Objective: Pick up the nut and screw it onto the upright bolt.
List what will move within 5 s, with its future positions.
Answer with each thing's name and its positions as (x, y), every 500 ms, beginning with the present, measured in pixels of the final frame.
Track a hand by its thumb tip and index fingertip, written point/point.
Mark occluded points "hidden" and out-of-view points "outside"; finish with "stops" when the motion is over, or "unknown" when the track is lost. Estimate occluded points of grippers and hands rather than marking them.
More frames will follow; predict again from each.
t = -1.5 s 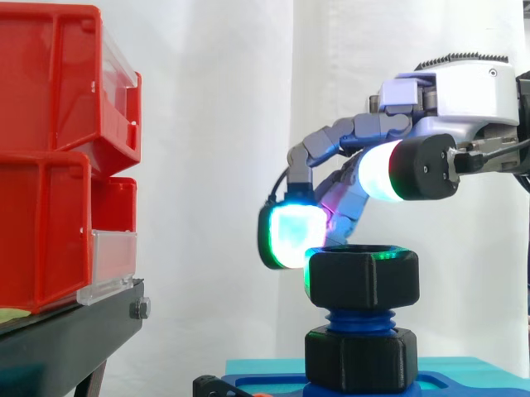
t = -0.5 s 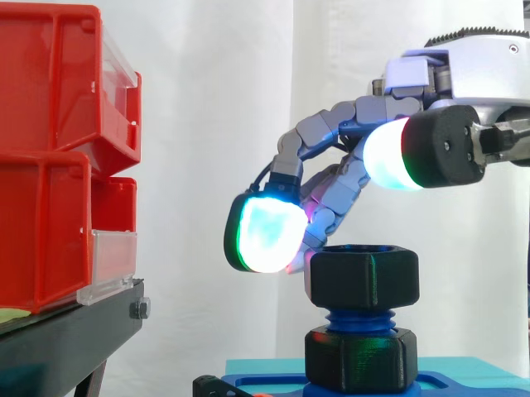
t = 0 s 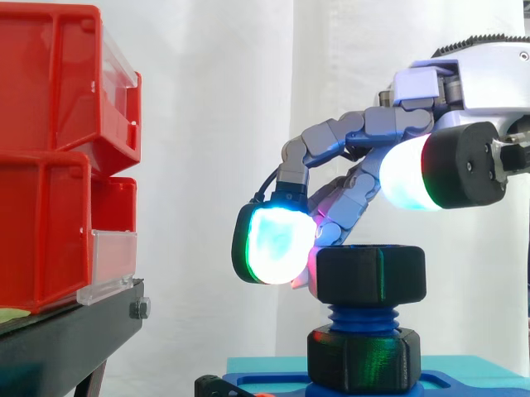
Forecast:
five-fingered robot hand: (383, 174)/(280, 280) (379, 175)/(303, 278) (375, 177)/(326, 276) (372, 171)/(342, 268) (369, 154)/(350, 251) (363, 140)/(330, 237) (353, 134)/(268, 225) (369, 157)/(263, 259) (384, 179)/(277, 282) (402, 206)/(294, 294) (406, 224)/(333, 305)

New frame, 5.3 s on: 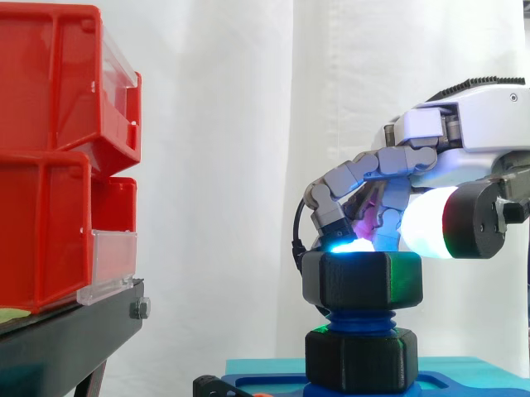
five-fingered robot hand: (403, 223)/(361, 303) (393, 186)/(334, 278) (386, 159)/(285, 251) (396, 177)/(258, 256) (404, 186)/(261, 272) (405, 188)/(288, 282) (402, 189)/(335, 289) (400, 184)/(350, 282) (387, 152)/(350, 248) (371, 114)/(293, 204) (371, 132)/(243, 205)

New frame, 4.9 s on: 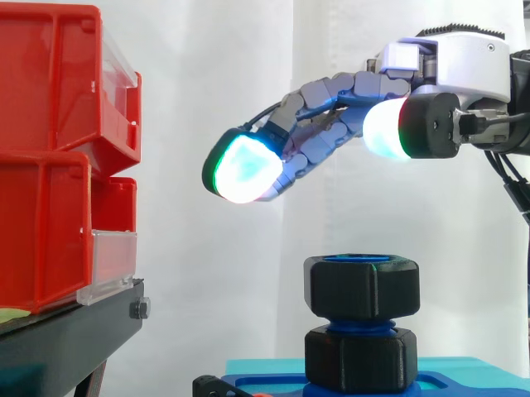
five-fingered robot hand: (367, 129)/(240, 198) (386, 142)/(253, 233) (401, 154)/(266, 263) (403, 164)/(278, 276) (401, 171)/(300, 282) (397, 184)/(337, 284) (397, 180)/(322, 283) (396, 176)/(303, 279) (394, 166)/(271, 266) (394, 188)/(262, 284) (393, 207)/(265, 299)

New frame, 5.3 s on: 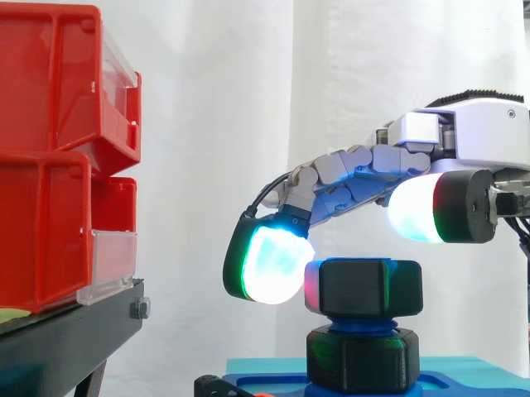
black hex nut: (364, 288) (366, 289) (362, 294) (362, 294) (362, 294) (362, 294) (364, 294) (366, 295) (362, 298) stops
five-fingered robot hand: (392, 208)/(272, 299) (388, 211)/(315, 304) (387, 215)/(363, 296) (381, 194)/(318, 279) (376, 172)/(271, 262) (384, 189)/(257, 279) (389, 207)/(279, 295) (384, 210)/(310, 296) (381, 211)/(351, 293) (370, 175)/(326, 265) (368, 158)/(281, 251)

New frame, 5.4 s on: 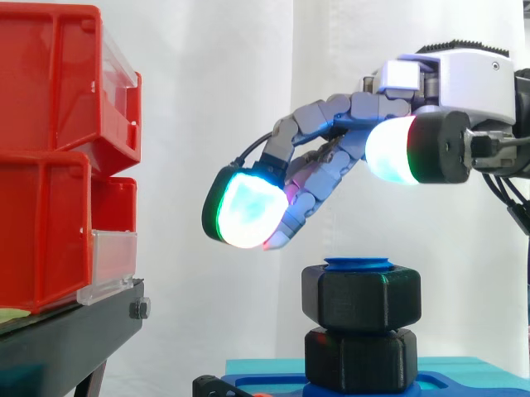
five-fingered robot hand: (369, 150)/(243, 243) (385, 186)/(255, 285) (390, 195)/(268, 293) (386, 208)/(291, 298) (386, 218)/(338, 303) (382, 208)/(356, 291) (373, 160)/(291, 259) (373, 158)/(256, 256) (382, 184)/(251, 284) (396, 213)/(262, 312) (401, 227)/(276, 312)

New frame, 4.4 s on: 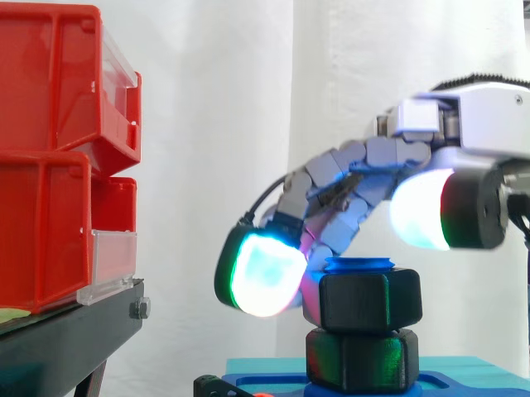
five-fingered robot hand: (394, 209)/(260, 312) (402, 227)/(270, 313) (397, 227)/(298, 311) (389, 195)/(301, 285) (380, 164)/(304, 259) (377, 152)/(288, 251) (378, 154)/(259, 254) (381, 166)/(248, 257) (384, 181)/(241, 259) (389, 198)/(243, 274) (396, 213)/(252, 291)

